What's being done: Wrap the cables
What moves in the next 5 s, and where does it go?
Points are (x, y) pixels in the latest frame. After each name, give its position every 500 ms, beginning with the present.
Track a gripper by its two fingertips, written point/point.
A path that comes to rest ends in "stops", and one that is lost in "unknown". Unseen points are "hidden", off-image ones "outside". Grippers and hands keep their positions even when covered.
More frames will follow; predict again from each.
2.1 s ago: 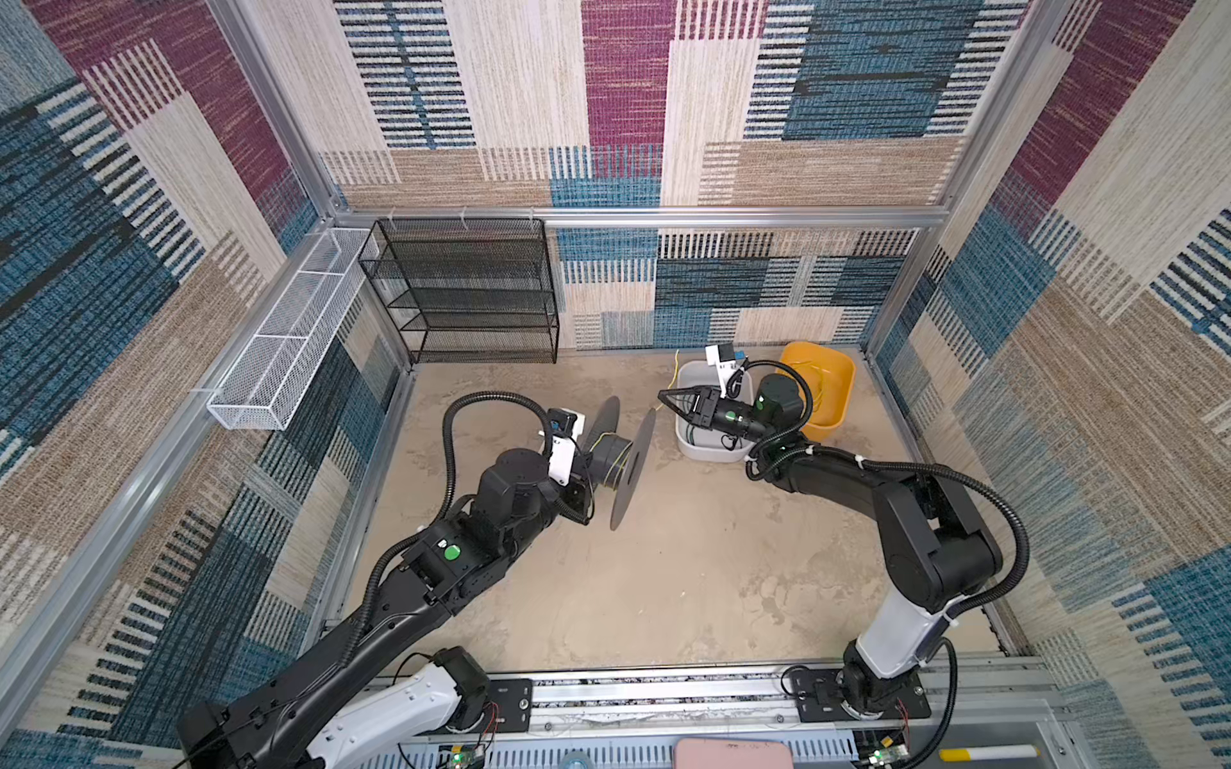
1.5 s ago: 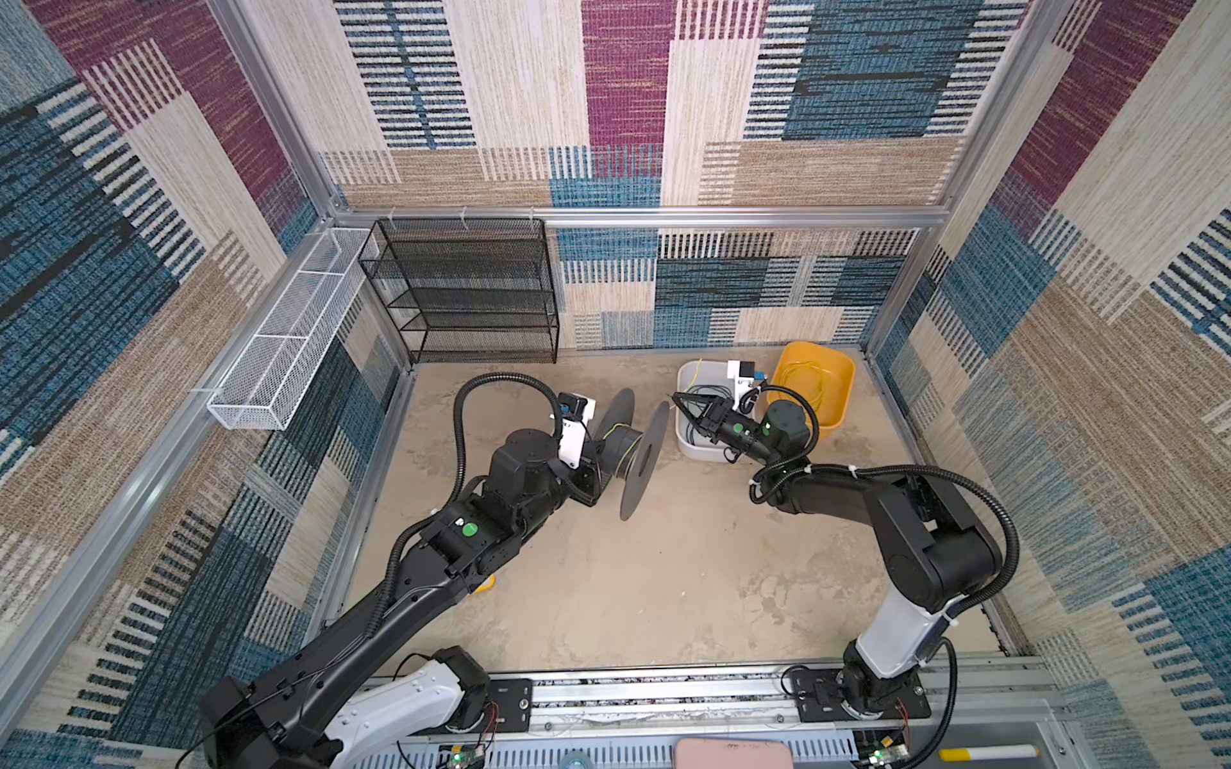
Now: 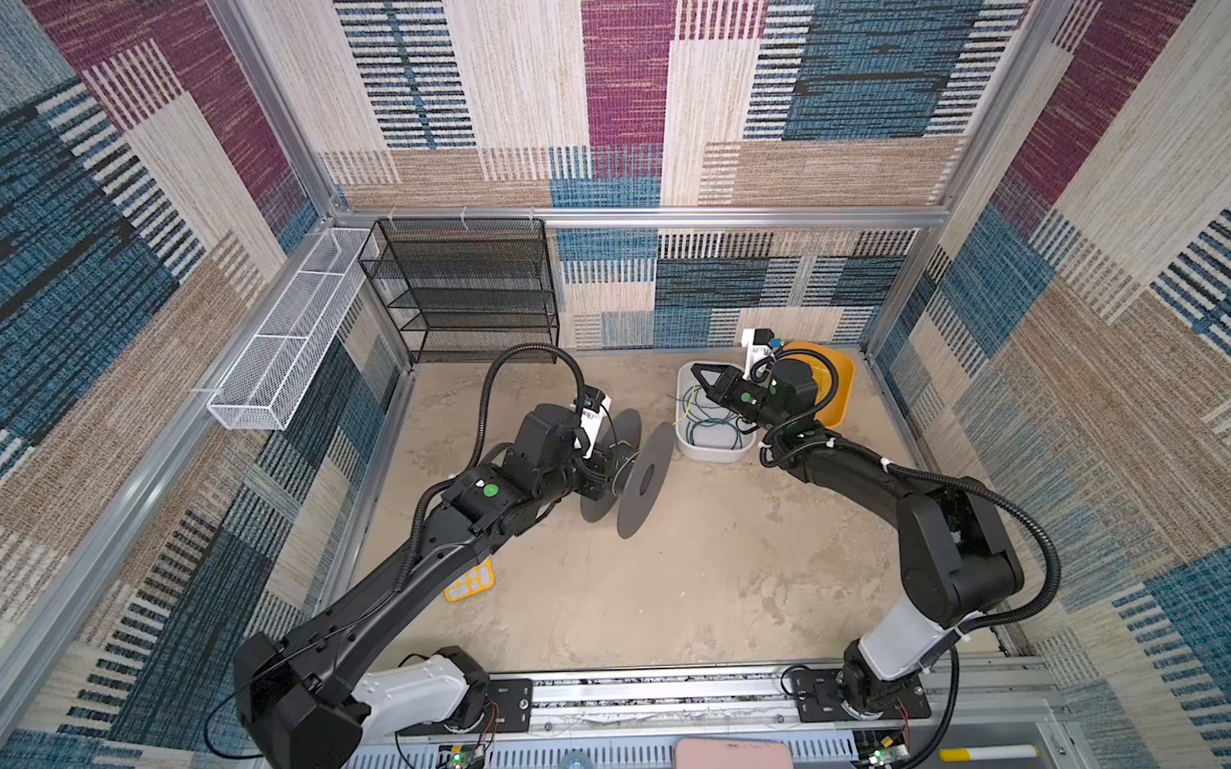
dark grey spool: (629, 471) (615, 463) (618, 447) (621, 424) (618, 408) (623, 404) (632, 407) (637, 413) (639, 421) (631, 427) (628, 431)
thin yellow cable: (629, 459) (619, 448) (614, 434) (615, 419) hidden hidden (637, 431) (639, 437) (640, 440) (635, 446) hidden
robot's left gripper: (606, 450)/(608, 451) (588, 443)/(591, 444) (587, 426)/(589, 427) (588, 406)/(590, 406) (581, 395)/(584, 395) (591, 394)/(594, 394) (602, 398)/(604, 398) (611, 407)/(613, 406) (612, 417)/(614, 416) (602, 425)/(605, 424) (603, 433)/(605, 432)
robot's right gripper: (695, 366)/(696, 367) (698, 394)/(698, 395) (690, 412)/(690, 413) (674, 437)/(675, 437) (658, 450)/(659, 450) (655, 453)/(656, 454) (643, 453)/(644, 453) (639, 454)/(640, 454) (637, 456)/(638, 457) (630, 463)/(632, 463) (637, 472)/(645, 475)

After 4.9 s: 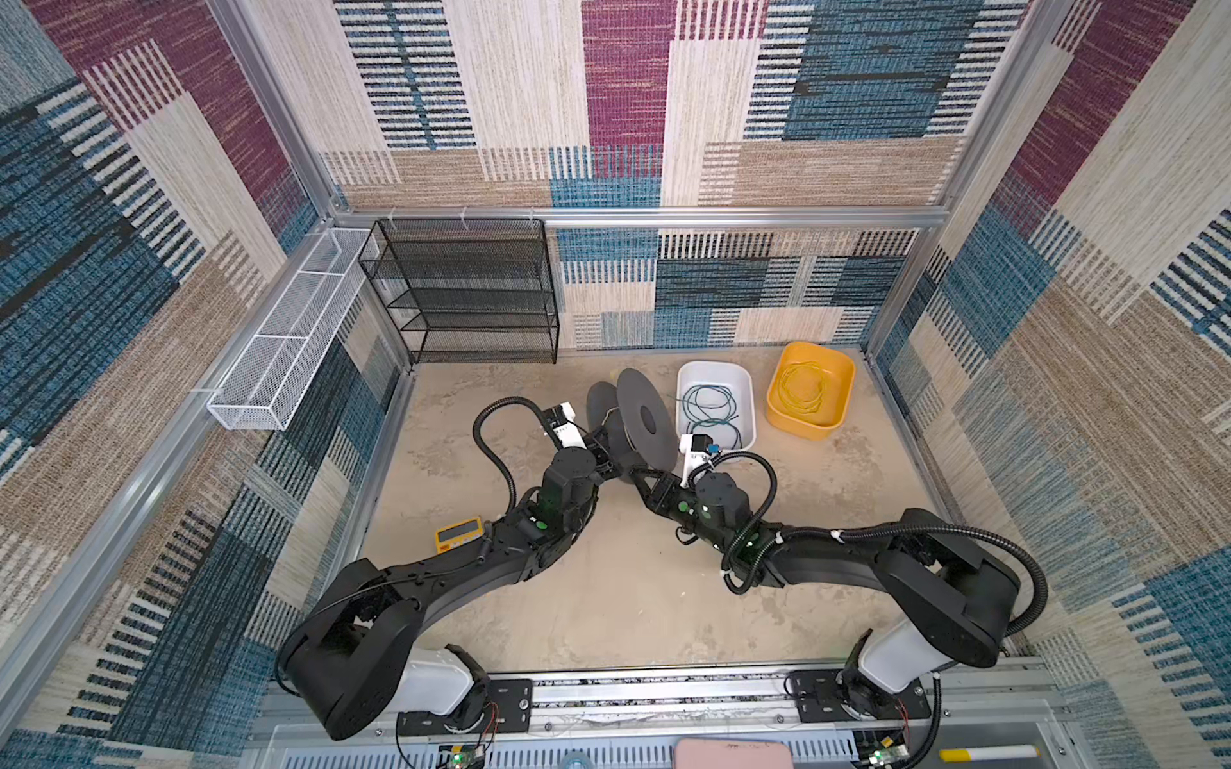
dark grey spool: (631, 427) (620, 443) (644, 467) (668, 505) (665, 509) (665, 516) stops
robot's left gripper: (603, 431)/(605, 430) (590, 441)/(592, 441) (607, 456)/(609, 455) (630, 494)/(631, 493) (614, 505)/(623, 502) (575, 519)/(602, 511) (499, 451)/(554, 442) (473, 481)/(527, 483) (459, 478)/(508, 476) (466, 458)/(513, 459) (468, 459)/(515, 459)
robot's right gripper: (634, 469)/(640, 472) (657, 477)/(671, 483) (722, 459)/(743, 466) (737, 449)/(760, 456) (742, 452)/(766, 459) (745, 447)/(771, 454) (755, 391)/(801, 392) (755, 445)/(808, 430) (790, 463)/(841, 459) (790, 445)/(839, 443) (790, 446)/(839, 444)

